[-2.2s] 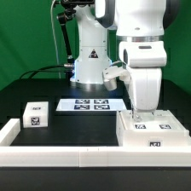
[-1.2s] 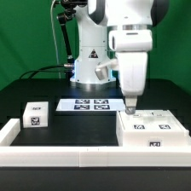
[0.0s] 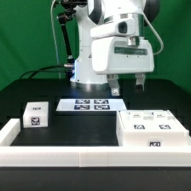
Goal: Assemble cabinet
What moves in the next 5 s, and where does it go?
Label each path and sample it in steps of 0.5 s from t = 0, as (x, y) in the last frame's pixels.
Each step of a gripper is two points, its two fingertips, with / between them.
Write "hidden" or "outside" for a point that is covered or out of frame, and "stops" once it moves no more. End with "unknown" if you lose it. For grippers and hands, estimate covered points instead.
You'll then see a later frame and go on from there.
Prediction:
white cabinet body with doors: (152, 129) (152, 129) (152, 129) (152, 129) (152, 129) (152, 129) (152, 129) (152, 129) (151, 129) (148, 128) (146, 123)
gripper: (119, 95)/(138, 92) (113, 97)/(142, 94) (121, 102)/(154, 98) (121, 114)/(154, 111) (121, 116)/(153, 112) (123, 126)/(155, 123) (124, 129)/(157, 125) (124, 131)/(157, 128) (135, 130)/(144, 129) (139, 129)/(139, 129) (137, 113)/(137, 113)

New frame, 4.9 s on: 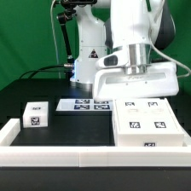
white cabinet body with doors: (146, 124) (144, 118) (145, 116) (147, 114) (147, 113) (147, 113) (148, 112) (146, 115) (147, 116) stops
gripper: (138, 118)/(138, 118) (136, 102)/(136, 102) (139, 98)/(139, 98) (141, 89)/(141, 89) (140, 86)/(140, 86) (143, 79)/(143, 79) (144, 78)/(144, 78) (143, 74)/(143, 74) (140, 74)/(151, 72) (125, 76)/(158, 72) (64, 87)/(98, 84)

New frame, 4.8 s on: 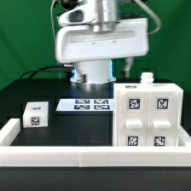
white cabinet top block: (36, 115) (36, 115) (36, 115) (36, 115) (36, 115) (36, 115) (36, 115) (35, 115) (35, 100) (52, 76) (87, 59)
gripper: (94, 81)/(129, 77) (47, 89)/(82, 87) (43, 91)/(77, 88) (22, 96)/(55, 93) (19, 97)/(52, 94) (18, 109)/(49, 107) (18, 115)/(48, 113) (22, 114)/(44, 113) (21, 105)/(43, 104) (37, 76)/(61, 75) (74, 61)/(100, 59)

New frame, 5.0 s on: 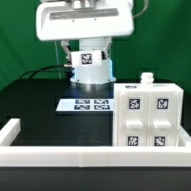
white cabinet top block: (87, 59) (103, 57) (120, 55) (136, 56) (146, 62) (149, 64) (147, 65) (145, 66) (144, 66) (147, 67) (150, 71)
gripper: (74, 61)/(100, 59) (88, 61)/(115, 59) (105, 56)/(133, 54) (121, 59)/(150, 56) (125, 61)/(154, 58) (132, 67)/(161, 64) (131, 68)/(161, 64) (127, 67)/(157, 64) (126, 67)/(156, 64) (129, 68)/(159, 65) (131, 74)/(161, 70)

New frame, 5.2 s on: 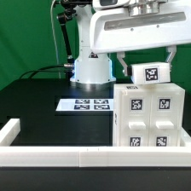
white cabinet body with doors: (148, 116) (149, 117) (149, 117) (149, 117) (151, 117) (153, 116) stops
white cabinet top block: (151, 73) (151, 72) (151, 72) (146, 73) (149, 73) (152, 73) (155, 73) stops
gripper: (132, 75)/(162, 71) (133, 75)/(163, 72) (133, 75)/(163, 72) (134, 75)/(164, 72) (140, 75)/(167, 72) (145, 75)/(168, 72) (151, 74)/(167, 72) (157, 74)/(162, 73) (163, 72)/(156, 74) (164, 72)/(152, 76) (167, 70)/(151, 74)

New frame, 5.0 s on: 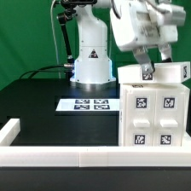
gripper: (167, 70)/(151, 74) (166, 53)/(151, 53) (158, 56)/(167, 50) (151, 56)/(180, 46) (144, 57)/(186, 46) (141, 58)/(184, 49) (144, 61)/(178, 54) (145, 68)/(170, 63) (144, 77)/(170, 70) (146, 76)/(165, 72) (141, 77)/(167, 72)

